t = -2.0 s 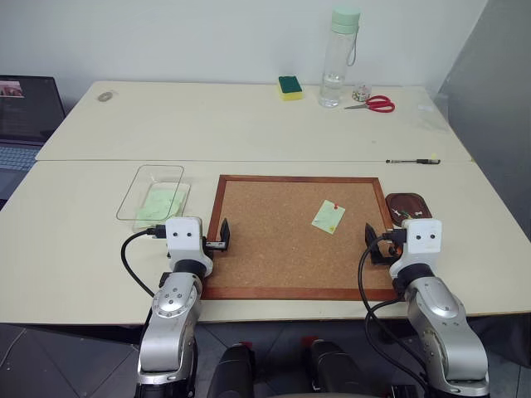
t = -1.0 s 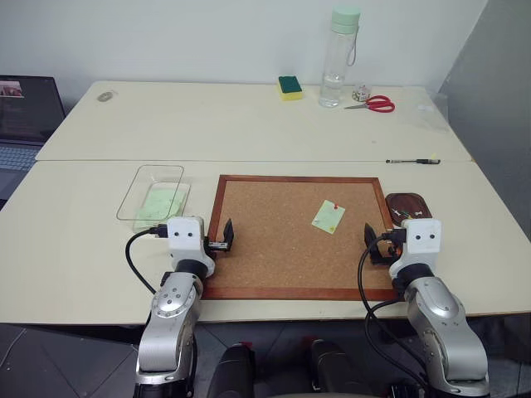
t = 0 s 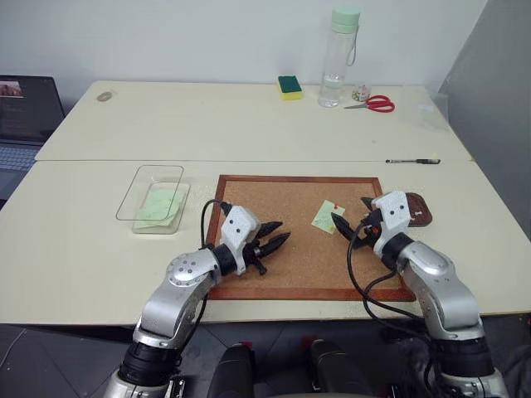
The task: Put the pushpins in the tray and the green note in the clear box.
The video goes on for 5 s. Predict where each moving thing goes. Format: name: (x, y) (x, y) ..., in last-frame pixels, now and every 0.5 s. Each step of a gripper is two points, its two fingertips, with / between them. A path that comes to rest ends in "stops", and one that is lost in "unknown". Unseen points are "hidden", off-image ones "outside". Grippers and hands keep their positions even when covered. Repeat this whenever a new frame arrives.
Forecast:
left gripper: (283, 222)/(291, 232) (292, 231)/(292, 234) (294, 238)/(294, 240) stops
right gripper: (330, 212)/(360, 197) (319, 209)/(347, 193) (319, 208)/(345, 195) (323, 207)/(339, 200) (333, 204)/(335, 202) (340, 203)/(343, 200) (373, 200)/(376, 198) (406, 197)/(409, 197) (405, 201)/(412, 199) (397, 200)/(421, 194) (341, 217)/(366, 200)

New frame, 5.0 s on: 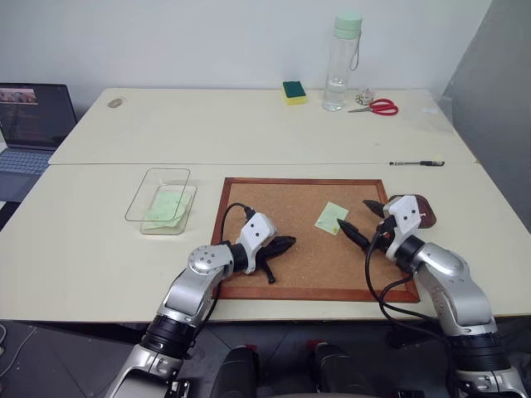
yellow pushpin: (334, 230) (334, 230) (334, 230) hidden hidden hidden hidden hidden (395, 206) stops
right gripper: (337, 218)/(363, 201) (321, 234)/(342, 217) (325, 230)/(335, 223) (330, 225)/(332, 222) (336, 213)/(338, 210) (354, 205)/(360, 201) (368, 201)/(385, 197) (381, 197)/(409, 194) (358, 202)/(390, 193) (313, 222)/(334, 205) (307, 224)/(320, 213)

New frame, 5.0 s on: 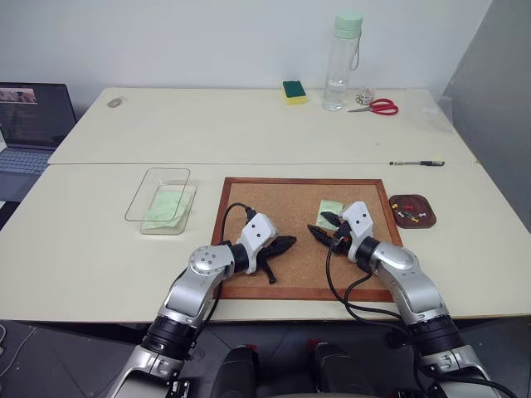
green note: (329, 215) (329, 215) (326, 205) (328, 212) (328, 210) (319, 212) (311, 218) (312, 216) (305, 212) (306, 213) (335, 202)
left gripper: (296, 238)/(296, 240) (296, 238)/(296, 240) (296, 238)/(296, 240) (297, 237)/(298, 240) (300, 208)/(306, 233) (308, 200)/(309, 225) (314, 209)/(312, 225) (313, 216)/(312, 219) (310, 216)/(309, 221) (308, 213)/(306, 216) (329, 203)/(331, 206)
right gripper: (307, 225)/(320, 213) (314, 220)/(315, 217) (310, 209)/(313, 206) (314, 215)/(315, 211) (315, 215)/(317, 211) (305, 218)/(308, 215) (299, 224)/(301, 221) (299, 221)/(302, 218) (306, 210)/(308, 206) (307, 209)/(309, 206) (397, 184)/(400, 182)

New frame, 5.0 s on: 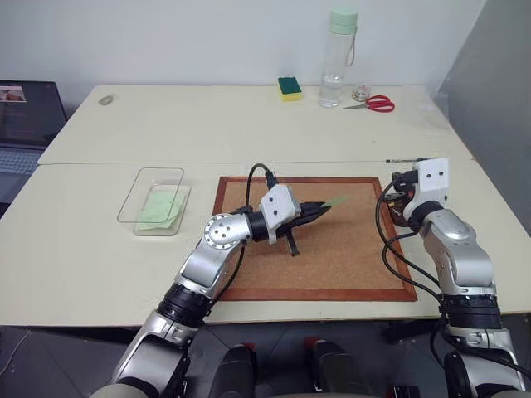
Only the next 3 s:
green note: (335, 202) (337, 213) (336, 214) (333, 210) (268, 207) (203, 203) (164, 204)
left gripper: (329, 203)/(331, 206) (331, 215)/(333, 219) (330, 216)/(332, 220) (327, 212)/(329, 216) (259, 199)/(262, 200) (192, 185)/(196, 184) (135, 177)/(158, 174)
right gripper: (397, 184)/(400, 182) (401, 197)/(404, 196) (394, 197)/(403, 195) (381, 205)/(412, 196) (350, 206)/(378, 190) (320, 207)/(345, 185) (302, 208)/(325, 182)

